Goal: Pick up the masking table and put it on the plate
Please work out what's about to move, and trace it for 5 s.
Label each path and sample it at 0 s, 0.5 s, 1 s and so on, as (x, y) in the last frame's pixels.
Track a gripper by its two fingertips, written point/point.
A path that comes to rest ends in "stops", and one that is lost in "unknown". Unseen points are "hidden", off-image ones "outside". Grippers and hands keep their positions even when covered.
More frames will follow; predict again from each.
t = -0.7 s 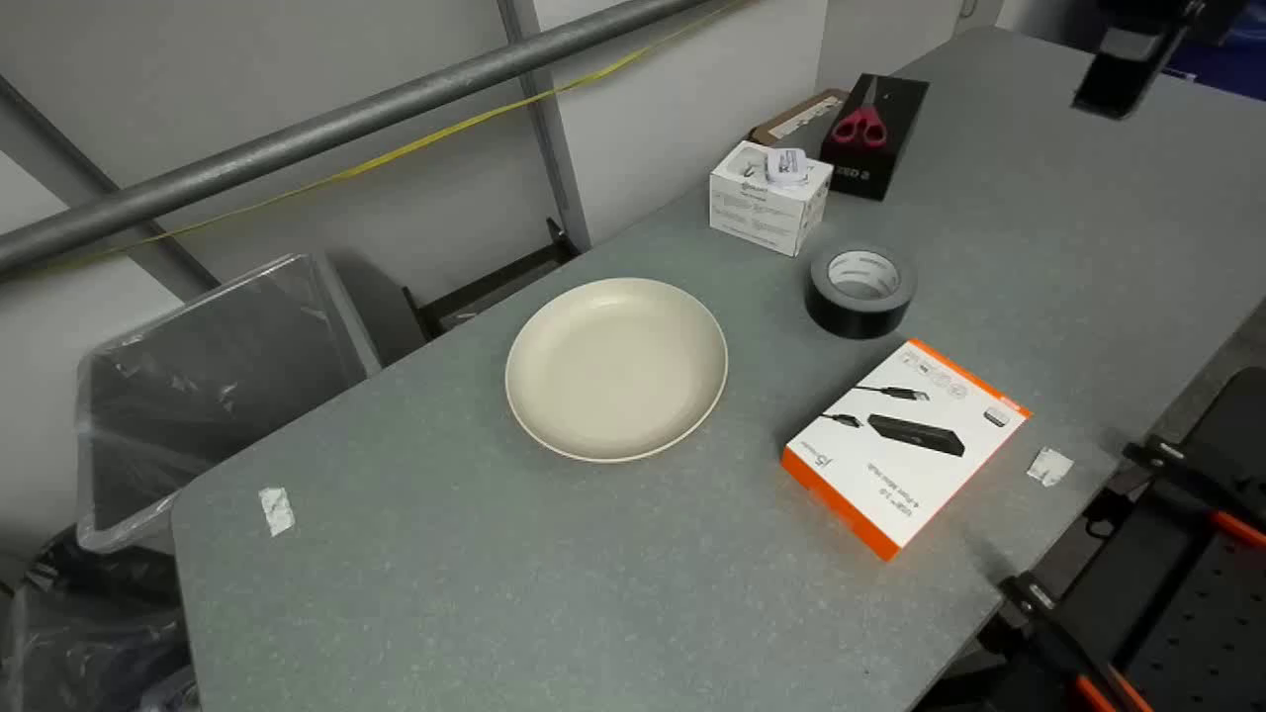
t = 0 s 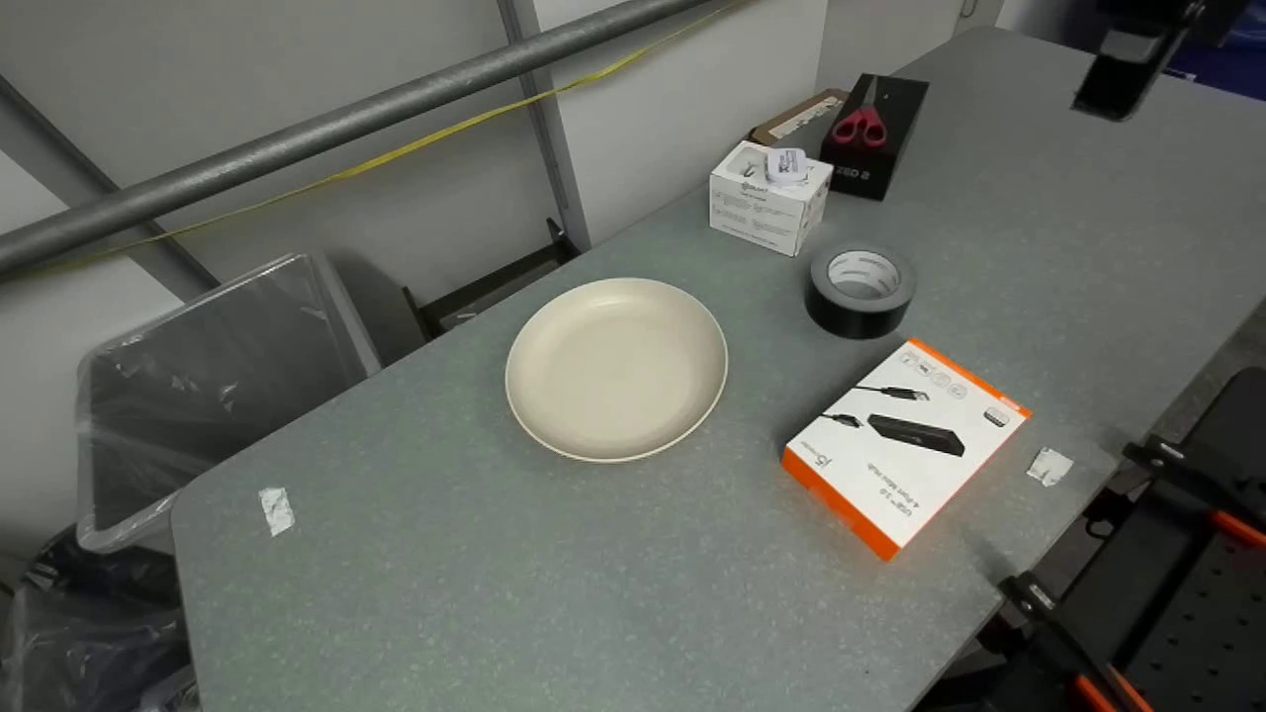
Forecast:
black tape roll: (861, 291) (861, 291) (861, 291) (861, 291) (861, 291) (859, 291) (848, 283) (812, 260) (798, 261) (741, 280) (662, 307)
robot gripper: (1094, 111)/(1124, 103) (994, 161)/(1049, 134) (907, 202)/(984, 159) (876, 217)/(957, 181) (809, 290)/(888, 263) (794, 303)/(855, 282) (789, 301)/(823, 287) (766, 277)/(784, 268) (752, 277)/(769, 269) (696, 301)/(713, 291) (617, 332)/(634, 320)

